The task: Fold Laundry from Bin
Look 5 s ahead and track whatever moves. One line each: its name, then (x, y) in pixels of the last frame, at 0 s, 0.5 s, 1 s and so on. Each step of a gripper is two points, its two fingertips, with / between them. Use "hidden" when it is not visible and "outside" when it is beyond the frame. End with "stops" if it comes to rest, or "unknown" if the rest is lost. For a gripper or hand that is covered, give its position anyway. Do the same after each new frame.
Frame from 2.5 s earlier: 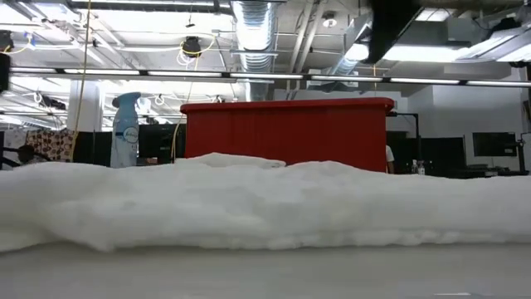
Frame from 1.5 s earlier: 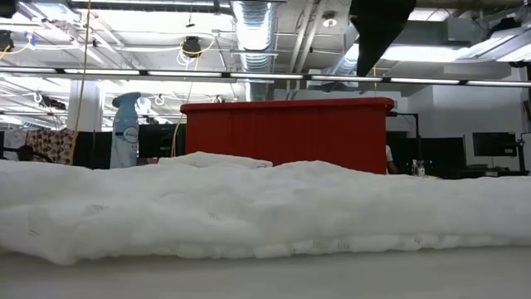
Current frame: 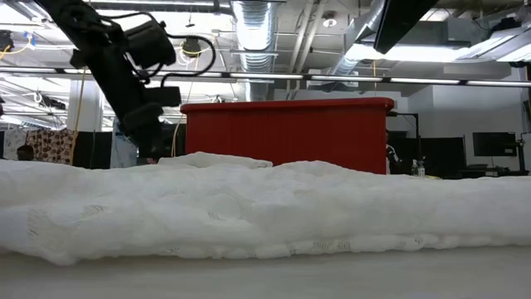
white cloth: (257, 208) (257, 208) (255, 208) (254, 207) (255, 209) (256, 209) (260, 216) (267, 228) stops
robot's left gripper: (167, 165)/(171, 167) (163, 188)/(164, 189) (130, 161)/(130, 161) (107, 159)/(108, 159) (121, 156)/(130, 156) (180, 125)/(186, 116) (161, 203)/(166, 202) (137, 210)/(139, 210) stops
robot's right gripper: (380, 52)/(379, 48) (368, 73)/(374, 69) (360, 140)/(368, 133) (360, 172)/(367, 166) (356, 136)/(363, 132) (373, 182)/(375, 181) (401, 212)/(401, 212) (401, 142)/(401, 141) (340, 160)/(347, 160) (336, 209)/(340, 208) (383, 184)/(384, 183)

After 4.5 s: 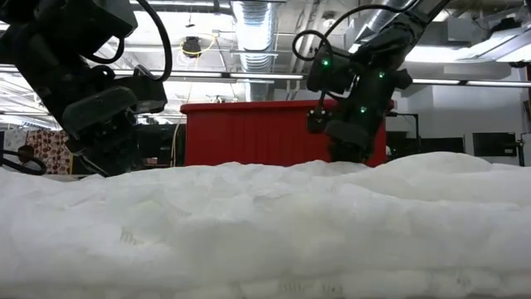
robot's left gripper: (135, 210)/(136, 210) (135, 210)/(137, 210) (143, 205)/(146, 205) (200, 107)/(206, 105) (236, 138)/(236, 138) (226, 187)/(226, 187) (191, 202)/(191, 202) (161, 194)/(161, 194) (151, 195)/(151, 195) stops
robot's right gripper: (336, 209)/(340, 208) (383, 184)/(384, 183) (390, 167)/(395, 163) (377, 148)/(388, 142) (363, 99)/(374, 101) (371, 100)/(383, 104) (408, 151)/(424, 146) (375, 208)/(389, 201) (393, 160)/(403, 150) (344, 164)/(352, 165) (338, 197)/(345, 198)

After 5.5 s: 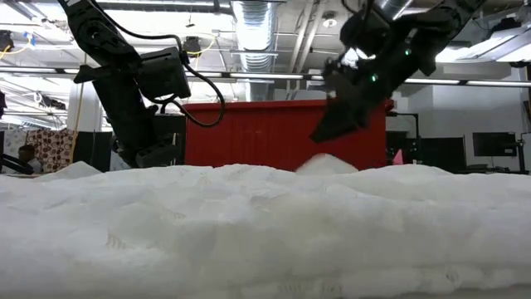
white cloth: (262, 232) (262, 233) (262, 233) (262, 233) (262, 233) (259, 234) (256, 235) (256, 235) (256, 235) (256, 235) (262, 212)
robot's left gripper: (154, 194)/(154, 194) (155, 193)/(155, 193) (155, 193)/(155, 193) (155, 193)/(155, 193) (157, 192)/(157, 192) (172, 186)/(172, 186) (162, 183)/(162, 183) (144, 178)/(144, 178) (180, 156)/(180, 156) (133, 190)/(133, 190) (155, 164)/(155, 164)
robot's right gripper: (308, 137)/(314, 140) (341, 162)/(348, 161) (353, 182)/(358, 182) (361, 193)/(366, 192) (368, 204)/(368, 204) (383, 186)/(386, 186) (368, 168)/(378, 167) (364, 177)/(374, 175) (360, 166)/(369, 165) (359, 162)/(367, 161) (355, 158)/(363, 158)

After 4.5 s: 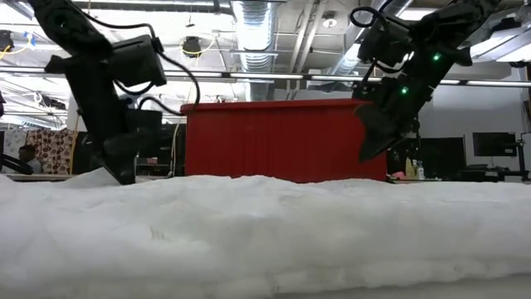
white cloth: (256, 235) (262, 212) (262, 212) (262, 212) (262, 212) (262, 212) (262, 212) (262, 212) (262, 212) (265, 211) (267, 212)
robot's left gripper: (133, 190)/(133, 190) (155, 164)/(155, 164) (149, 88)/(149, 88) (12, 26)/(12, 26) outside outside (92, 65)/(77, 70) (151, 104)/(150, 113) (151, 136)/(151, 135) (156, 132)/(157, 130) (159, 130)/(160, 129)
robot's right gripper: (359, 162)/(367, 161) (355, 158)/(363, 158) (393, 132)/(385, 141) (482, 63)/(450, 88) (523, 65)/(473, 95) outside/(470, 175) (405, 135)/(396, 133) (367, 149)/(378, 142) (373, 176)/(385, 169) (354, 212)/(365, 205) (368, 147)/(379, 139)

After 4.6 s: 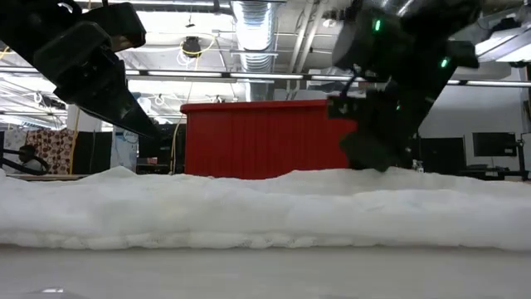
robot's left gripper: (158, 131)/(158, 129) (159, 131)/(159, 129) (160, 133)/(161, 132) (159, 134)/(161, 133) (159, 133)/(161, 133) (144, 160)/(147, 158) (134, 169)/(134, 168) stops
robot's right gripper: (347, 205)/(355, 198) (376, 151)/(388, 143) (361, 188)/(374, 185) (365, 194)/(376, 191) (384, 198)/(384, 197) (381, 158)/(381, 158) (440, 205)/(443, 198) (424, 183)/(429, 178) (403, 188)/(412, 186) (411, 212)/(416, 210) (413, 183)/(413, 183)

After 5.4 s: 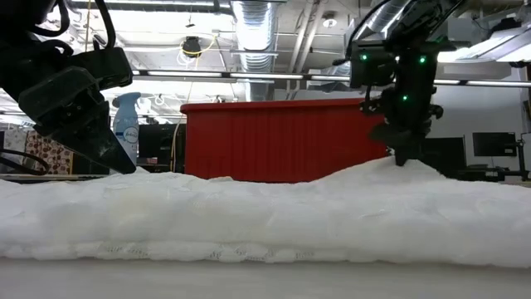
robot's left gripper: (134, 169)/(135, 168) (134, 169)/(134, 168) (165, 136)/(170, 133) (183, 137)/(191, 135) (163, 151)/(170, 152) (173, 147)/(180, 146) (173, 157)/(179, 156) (171, 194)/(177, 194) (172, 197)/(174, 198) (175, 182)/(175, 182) (173, 180)/(173, 180)
robot's right gripper: (405, 166)/(406, 165) (409, 169)/(414, 165) (395, 167)/(405, 159) (392, 169)/(401, 162) (392, 168)/(400, 161) (381, 170)/(389, 164) (384, 172)/(394, 168) (385, 173)/(394, 169) (400, 187)/(404, 186) (387, 173)/(387, 173) (398, 164)/(398, 164)

